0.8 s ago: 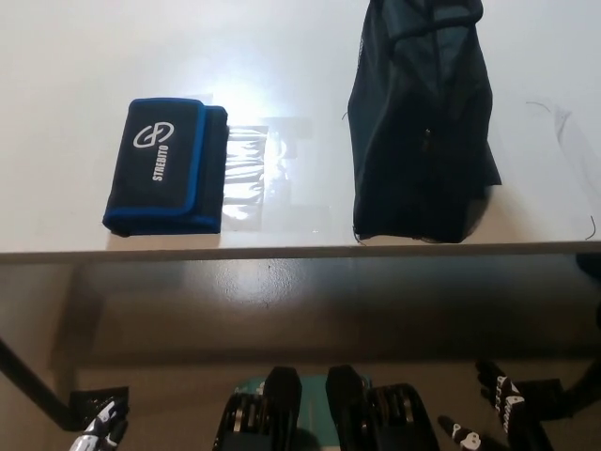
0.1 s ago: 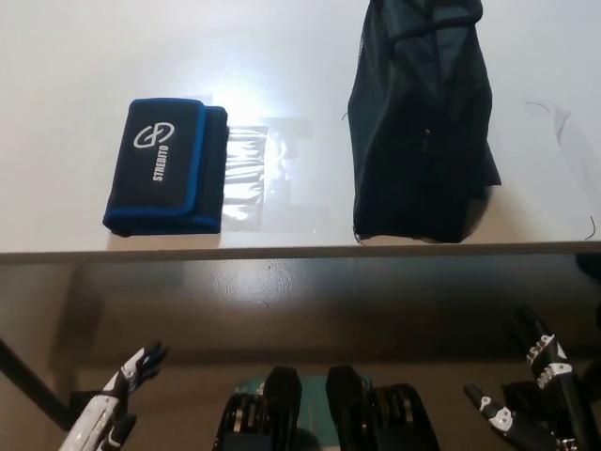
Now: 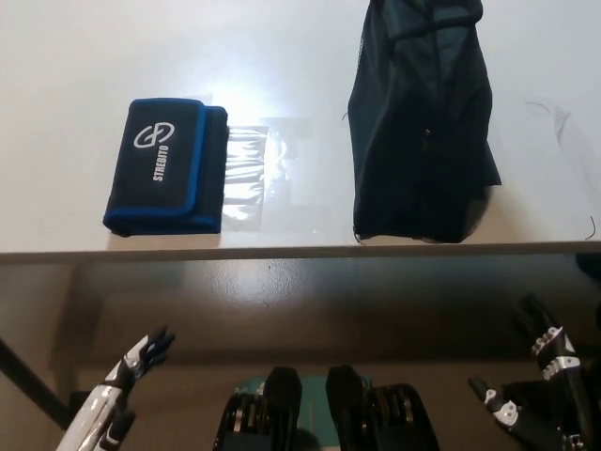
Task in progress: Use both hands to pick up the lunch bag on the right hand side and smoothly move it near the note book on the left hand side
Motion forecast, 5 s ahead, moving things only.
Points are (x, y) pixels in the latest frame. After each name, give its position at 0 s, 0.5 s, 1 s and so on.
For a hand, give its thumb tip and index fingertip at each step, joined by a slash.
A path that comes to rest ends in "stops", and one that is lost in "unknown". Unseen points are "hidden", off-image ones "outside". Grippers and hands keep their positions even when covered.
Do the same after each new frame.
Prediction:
dark lunch bag: (423, 118) (423, 118) (423, 118) (423, 118) (423, 118) (423, 118) (413, 115) (388, 112) (331, 119) (278, 121) (277, 123)
left robot hand: (131, 412)/(165, 327) (153, 337)/(189, 235) (207, 213)/(242, 117) (282, 117)/(299, 46) (319, 47)/(321, 15) (338, 61)/(332, 59) (354, 76)/(343, 80) (352, 73)/(341, 74) (285, 83)/(282, 81) (217, 80)/(222, 73) (197, 89)/(195, 86)
right robot hand: (471, 380)/(527, 295) (510, 309)/(577, 222) (524, 223)/(596, 126) (505, 151)/(578, 65) (499, 101)/(560, 30) (515, 78)/(547, 41) (495, 84)/(508, 61) (449, 97)/(456, 73) (393, 100)/(388, 75) (335, 87)/(330, 71) (339, 101)/(350, 74)

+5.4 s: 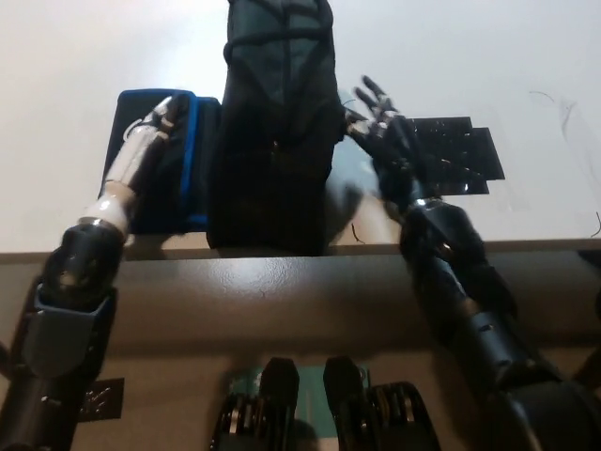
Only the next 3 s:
left robot hand: (181, 96)/(176, 95) (122, 147)/(120, 122) (91, 261)/(92, 225) (53, 343)/(71, 305) (45, 348)/(41, 314) (44, 339)/(30, 305) (48, 331)/(30, 296)
right robot hand: (343, 112)/(364, 77) (438, 147)/(483, 114) (489, 215)/(542, 164) (493, 303)/(560, 245) (489, 332)/(556, 277) (486, 322)/(550, 267) (485, 316)/(549, 262)

